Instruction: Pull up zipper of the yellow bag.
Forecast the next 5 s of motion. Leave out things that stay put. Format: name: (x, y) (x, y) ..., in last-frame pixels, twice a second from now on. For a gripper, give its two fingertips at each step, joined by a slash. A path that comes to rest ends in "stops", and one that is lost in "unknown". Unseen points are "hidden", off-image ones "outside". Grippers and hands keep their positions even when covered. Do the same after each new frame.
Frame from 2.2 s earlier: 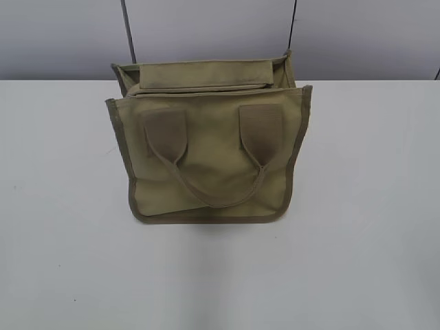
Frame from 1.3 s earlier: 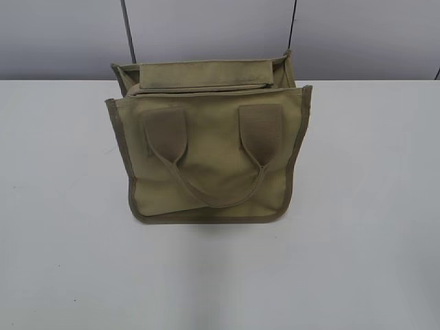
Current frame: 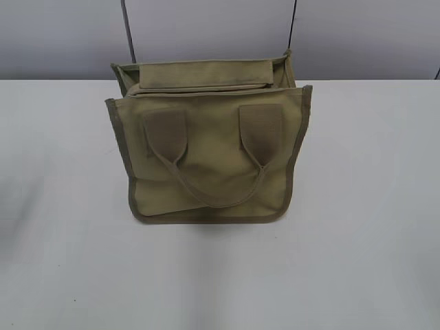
robot's left gripper: outside (67, 153)/(88, 160) (106, 148)/(124, 156) (127, 140)/(143, 149) (126, 138)/(135, 141) (134, 145)/(135, 146) (87, 95)/(89, 96) (68, 53)/(69, 54) (79, 42)/(80, 43) stops
robot's right gripper: outside outside outside outside outside outside outside outside outside (410, 53)/outside (172, 64)/(219, 63)

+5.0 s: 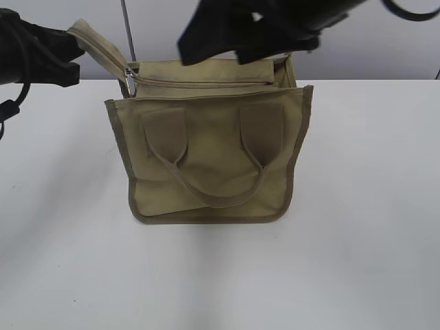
robot's left gripper: (80, 42)/(81, 42) (78, 41)/(79, 42) (78, 40)/(79, 40) (80, 36)/(81, 37) (78, 43)/(79, 44) (78, 52)/(79, 53) (81, 55)/(83, 55) (70, 62)/(72, 63) (65, 67)/(67, 68) stops
robot's right gripper: (172, 64)/(219, 63) (104, 80)/(144, 75) (106, 99)/(137, 94) (118, 96)/(123, 96) (122, 92)/(122, 92) (128, 101)/(128, 101) (146, 73)/(146, 73) (184, 90)/(184, 90) (257, 88)/(257, 88) (275, 85)/(275, 85) (286, 83)/(300, 79)

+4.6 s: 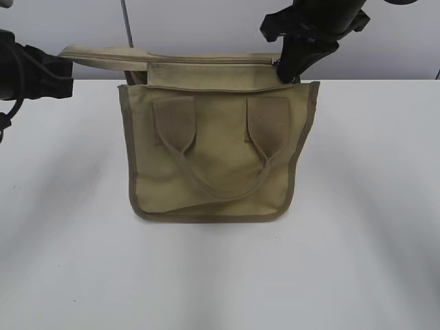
robot's left gripper: (65, 66)/(67, 67) (62, 69)/(66, 70) outside/(41, 84) outside outside stops
robot's right gripper: (278, 85)/(278, 85) (282, 79)/(308, 71) outside outside stops

